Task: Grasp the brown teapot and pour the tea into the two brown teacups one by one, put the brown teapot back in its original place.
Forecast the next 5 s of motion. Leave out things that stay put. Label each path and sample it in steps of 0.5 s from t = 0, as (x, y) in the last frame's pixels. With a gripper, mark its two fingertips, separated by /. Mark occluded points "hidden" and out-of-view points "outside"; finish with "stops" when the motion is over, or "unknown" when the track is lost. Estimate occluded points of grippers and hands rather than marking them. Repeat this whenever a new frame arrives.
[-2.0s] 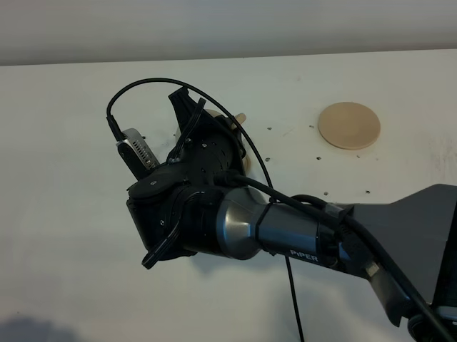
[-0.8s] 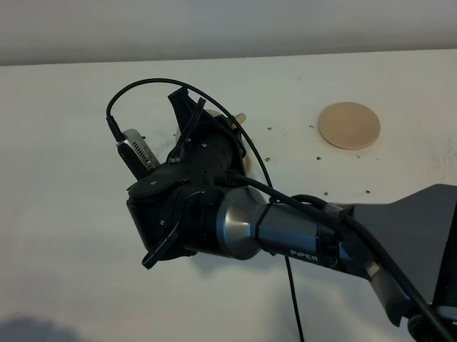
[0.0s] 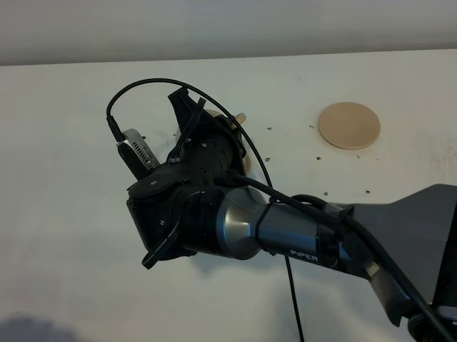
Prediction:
brown teapot: (205, 137) (205, 137) (205, 137) (205, 137) (205, 137) (205, 137) (206, 139) (208, 168) (204, 187) (213, 181) (223, 173)
black robot gripper: (231, 128)/(225, 118) (231, 128)/(225, 118) (231, 128)/(225, 118) (231, 128)/(225, 118) (231, 128)/(225, 118) (231, 128)/(225, 118) (232, 130)/(226, 121) (241, 172)/(239, 161) (238, 199)/(239, 188) (246, 193)/(248, 183) (254, 185)/(257, 175)

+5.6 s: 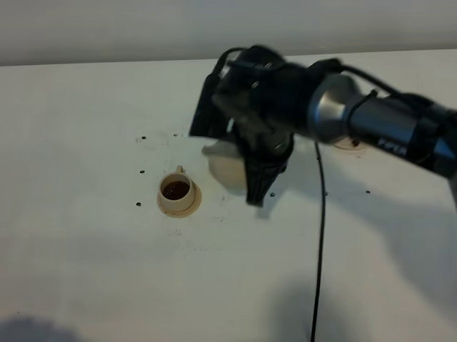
brown teapot: (235, 164) (259, 150) (262, 153) (269, 147) hidden hidden hidden hidden (252, 131) (255, 129) (259, 126)
black robot gripper: (264, 176)/(267, 166) (287, 161)/(290, 151) (290, 163)/(293, 154) (296, 156)/(298, 147) (294, 149)/(295, 139) (289, 142)/(288, 133) (283, 136)/(282, 126) (282, 128)/(279, 118) (280, 121)/(277, 112) (282, 119)/(279, 110) (286, 116)/(282, 106)

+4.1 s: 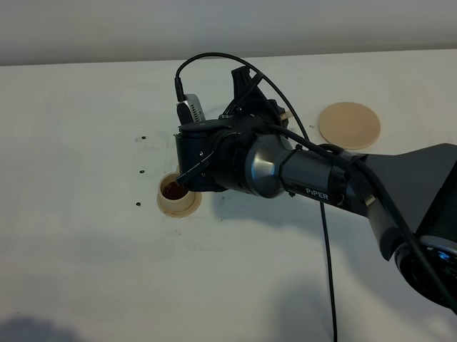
brown teapot: (252, 131) (256, 128) (259, 126) (263, 125) (268, 126) (269, 126) (268, 123) (266, 120) (262, 116) (258, 114) (258, 113)
black robot gripper: (280, 122)/(276, 112) (283, 118)/(280, 109) (287, 115)/(283, 106) (290, 114)/(286, 105) (293, 115)/(289, 106) (294, 114)/(290, 105) (293, 110)/(288, 101) (291, 107)/(286, 98) (286, 103)/(281, 95) (282, 101)/(277, 93) (282, 101)/(277, 93)

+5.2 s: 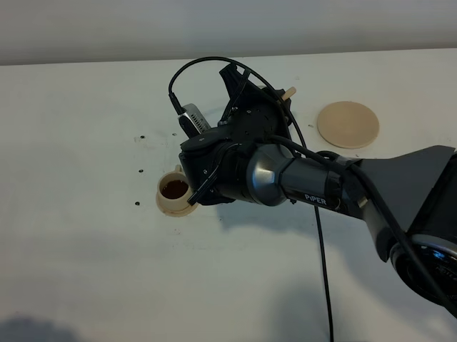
brown teapot: (258, 113) (258, 113) (258, 113) (258, 113) (258, 113) (258, 113) (258, 113) (258, 113) (258, 116) (258, 126) (258, 136)
black robot gripper: (282, 101)/(277, 93) (282, 101)/(277, 93) (282, 101)/(277, 93) (282, 101)/(277, 93) (282, 101)/(277, 93) (282, 101)/(277, 93) (281, 101)/(276, 93) (281, 101)/(276, 93) (283, 105)/(278, 96) (286, 122)/(284, 113) (289, 139)/(290, 130)

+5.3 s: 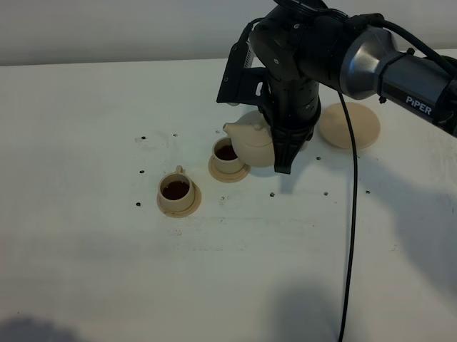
brown teapot: (258, 143) (259, 142) (260, 142) (341, 103) (356, 100) (353, 107) (351, 114) (353, 117) stops
black robot gripper: (291, 150)/(293, 140) (292, 149)/(294, 140) (293, 149)/(295, 140) (370, 117)/(374, 110) (381, 116)/(386, 108) (378, 124)/(382, 116) (374, 131)/(379, 124) (372, 135)/(383, 125) (370, 118)/(387, 106) (369, 96)/(388, 85) outside

